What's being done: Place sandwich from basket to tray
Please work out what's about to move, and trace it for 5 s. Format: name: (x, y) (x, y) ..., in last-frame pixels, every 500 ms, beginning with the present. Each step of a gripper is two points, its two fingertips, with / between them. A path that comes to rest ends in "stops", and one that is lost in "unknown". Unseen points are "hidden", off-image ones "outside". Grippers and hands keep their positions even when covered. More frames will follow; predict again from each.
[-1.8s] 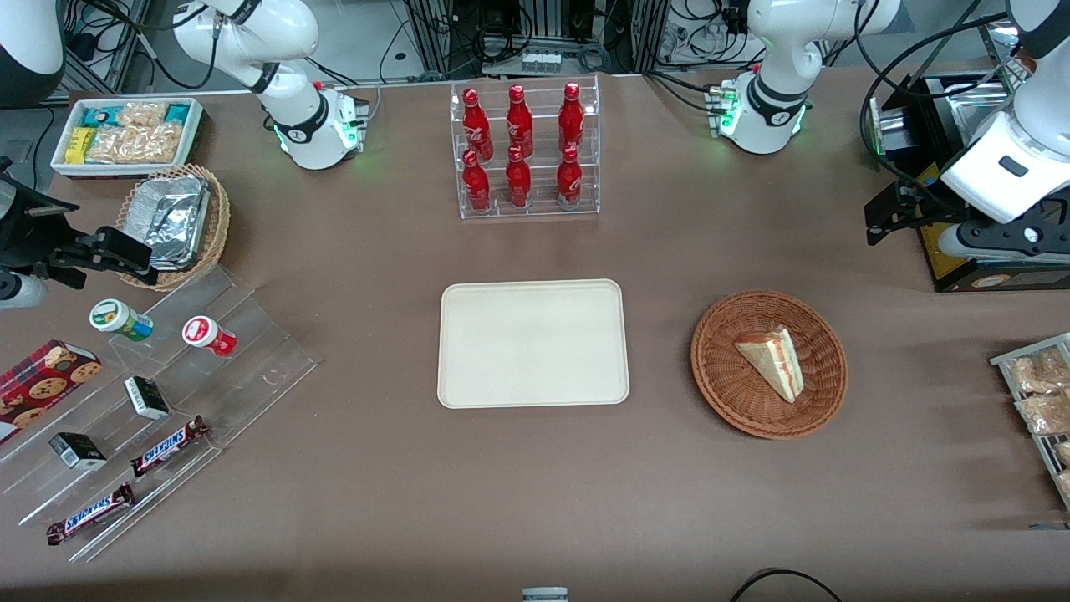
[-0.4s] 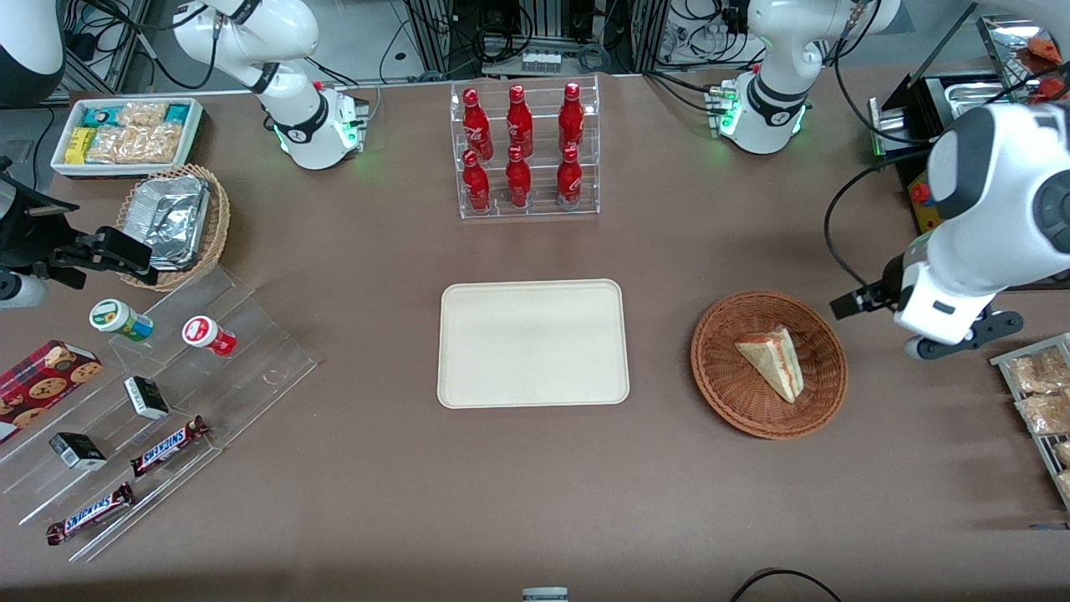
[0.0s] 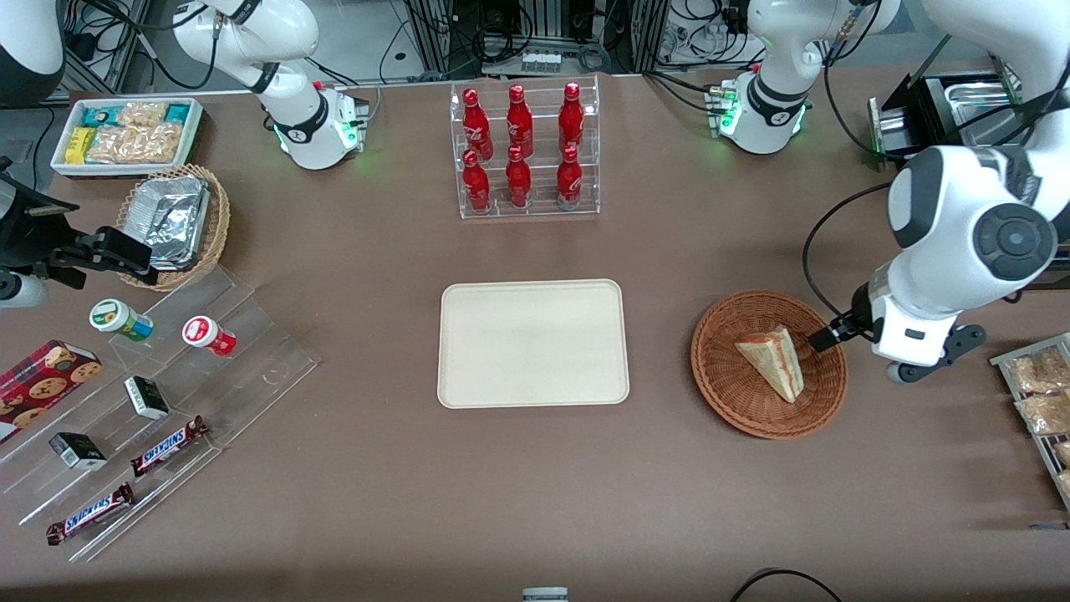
wrapped triangular sandwich: (772, 361) (772, 361) (772, 361) (772, 361) (774, 361) (779, 359) (785, 357) (752, 350) (689, 337) (635, 333) (602, 342)
gripper: (818, 342)/(864, 315) (785, 352)/(823, 324) (770, 355)/(806, 329) (759, 359)/(794, 333) (761, 353)/(780, 338) (775, 342)/(784, 336) (790, 337)/(798, 333) (747, 322)/(756, 319) (691, 302)/(700, 301) (629, 299)/(638, 299) (586, 310)/(594, 310)

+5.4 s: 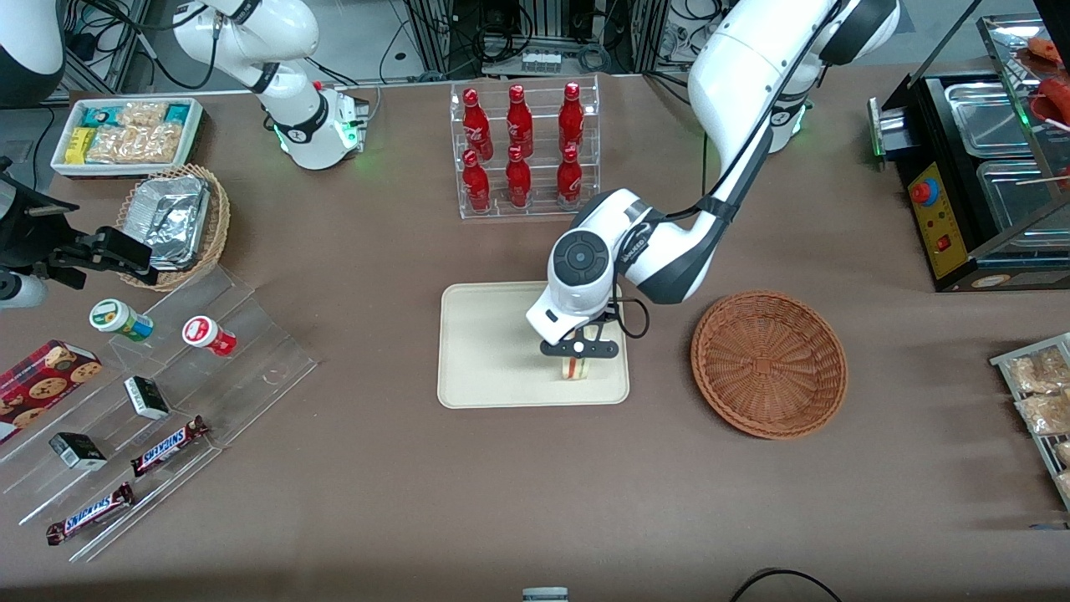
gripper: (576, 322)/(585, 323) (569, 331)/(577, 331) (566, 331)/(574, 331) (551, 330)/(589, 330) (543, 337)/(590, 336) (558, 340)/(609, 336) (619, 347)/(676, 338) (733, 359)/(795, 349) (833, 351)/(898, 340) (840, 338)/(907, 327) (824, 329)/(891, 321)

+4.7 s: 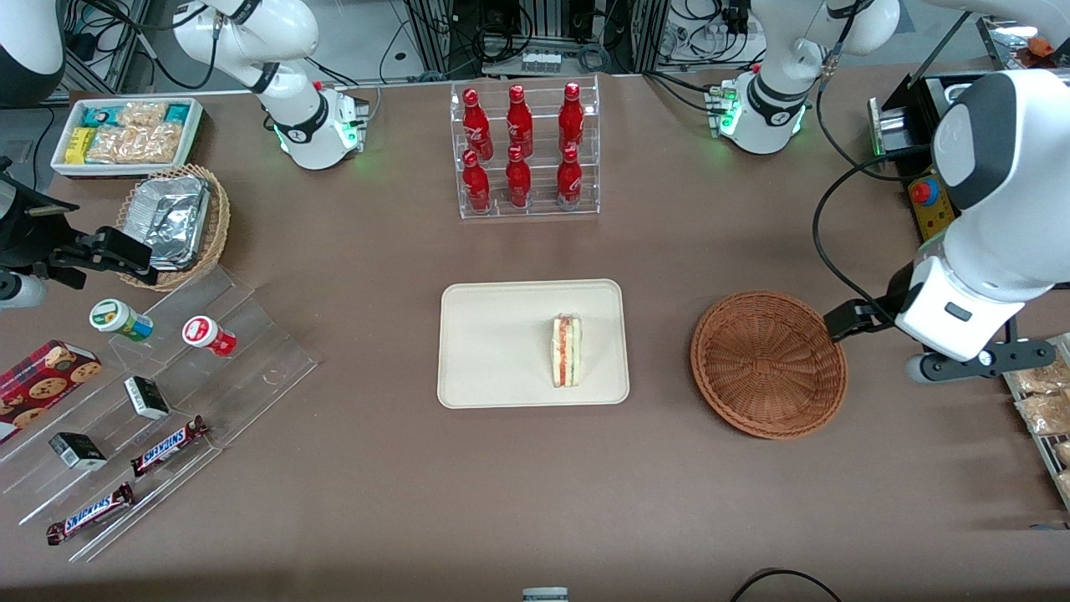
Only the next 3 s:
gripper: (834, 336)/(901, 325) (827, 327)/(895, 319) (839, 329)/(904, 321) (867, 324)/(931, 316) (884, 288)/(948, 281) (880, 252)/(949, 246) (883, 226)/(953, 221)

